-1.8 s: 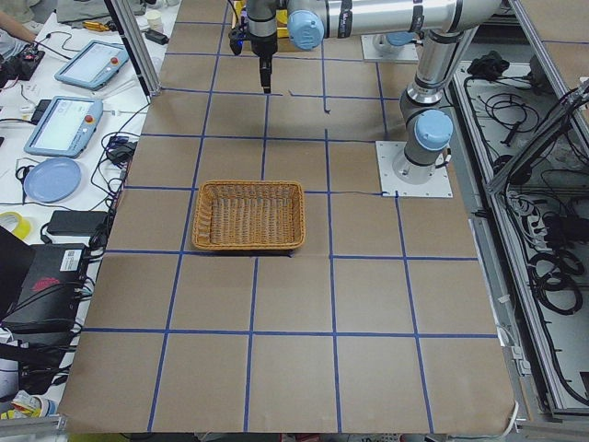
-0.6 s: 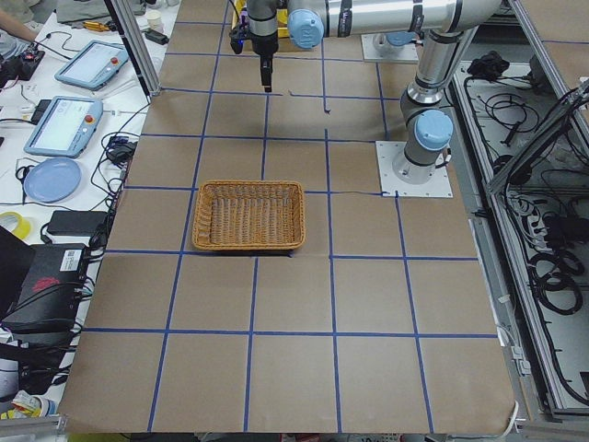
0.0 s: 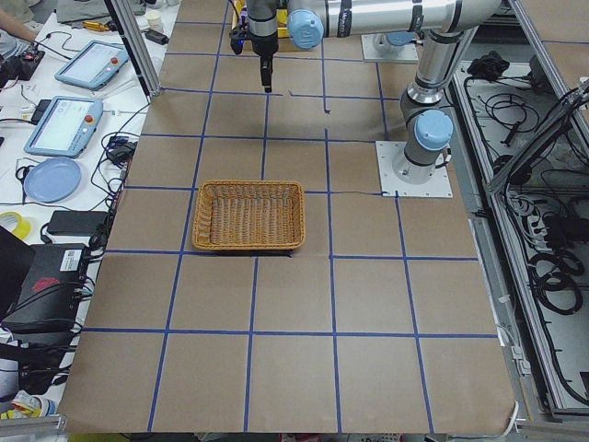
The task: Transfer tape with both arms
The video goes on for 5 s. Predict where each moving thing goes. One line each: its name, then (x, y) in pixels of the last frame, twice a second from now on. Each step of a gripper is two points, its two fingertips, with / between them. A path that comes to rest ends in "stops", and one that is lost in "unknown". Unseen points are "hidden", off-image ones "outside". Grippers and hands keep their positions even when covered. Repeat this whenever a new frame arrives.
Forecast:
robot's right gripper: outside outside outside outside outside outside (288, 9)/(280, 0) (286, 16)/(277, 9) (285, 20)/(278, 14) (283, 19)/(278, 15) (281, 11)/(279, 9)

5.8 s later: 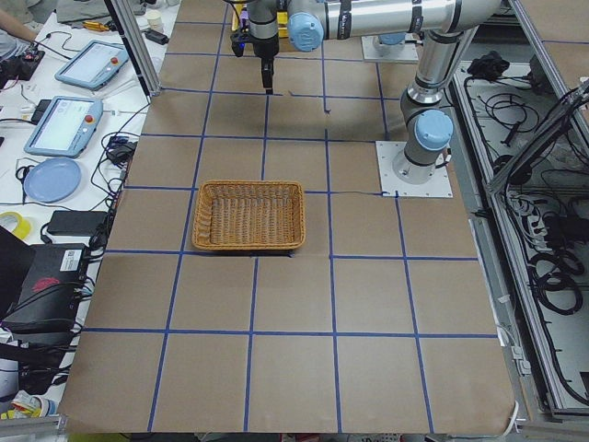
yellow tape roll: hidden hidden (288, 66) (294, 84) (296, 94) (295, 99) stops
robot's left gripper: (270, 94)/(271, 75) (270, 94)/(271, 75) (270, 94)/(271, 75) (270, 95)/(271, 76) (269, 95)/(270, 76) (269, 95)/(270, 76) (270, 93)/(271, 74) (274, 85)/(274, 66) (287, 80)/(286, 61) (300, 100)/(299, 82) (300, 108)/(300, 90)
robot's right gripper: (277, 7)/(275, 5) (279, 40)/(278, 37) (291, 75)/(290, 72) (299, 96)/(299, 94) (299, 104)/(298, 101) (298, 105)/(297, 100) (286, 88)/(286, 77) (273, 46)/(276, 34) (275, 10)/outside (280, 3)/outside (281, 3)/outside

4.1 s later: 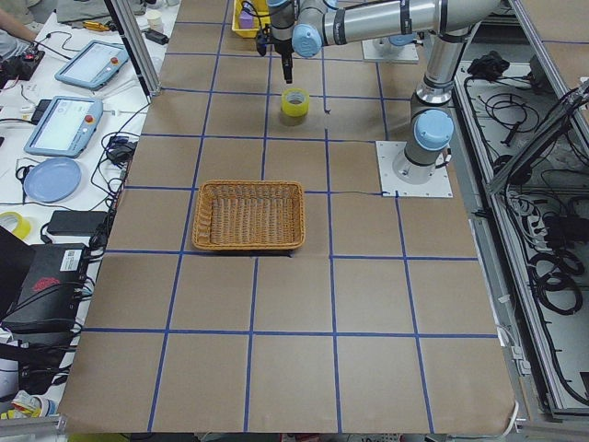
yellow tape roll: (294, 102) (294, 102) (294, 102) (291, 102) (288, 102) (282, 108) (268, 134) (263, 158) (265, 180) (268, 202) (268, 209)
robot's left gripper: (289, 83)/(288, 64) (301, 101)/(301, 83) (299, 109)/(298, 91) (291, 117)/(291, 100) (292, 117)/(292, 111) (283, 116)/(283, 111) (263, 139)/(264, 135) (255, 186)/(256, 181) (253, 210)/(255, 205) (267, 218)/(268, 213) (266, 225)/(267, 219)

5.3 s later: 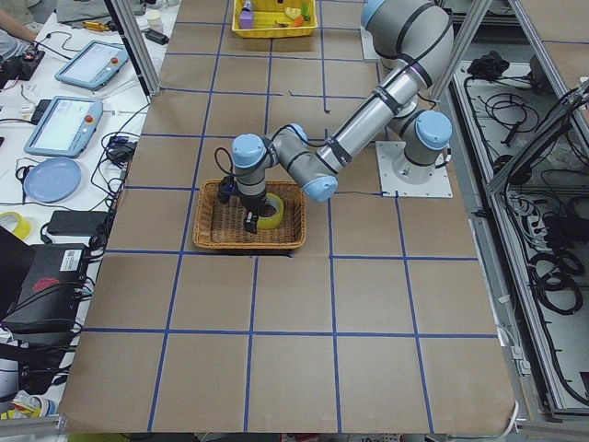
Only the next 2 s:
robot's left gripper: (253, 232)/(258, 215) (230, 206)/(238, 185) (238, 162)/(241, 141) (264, 116)/(263, 96) (281, 94)/(279, 75)

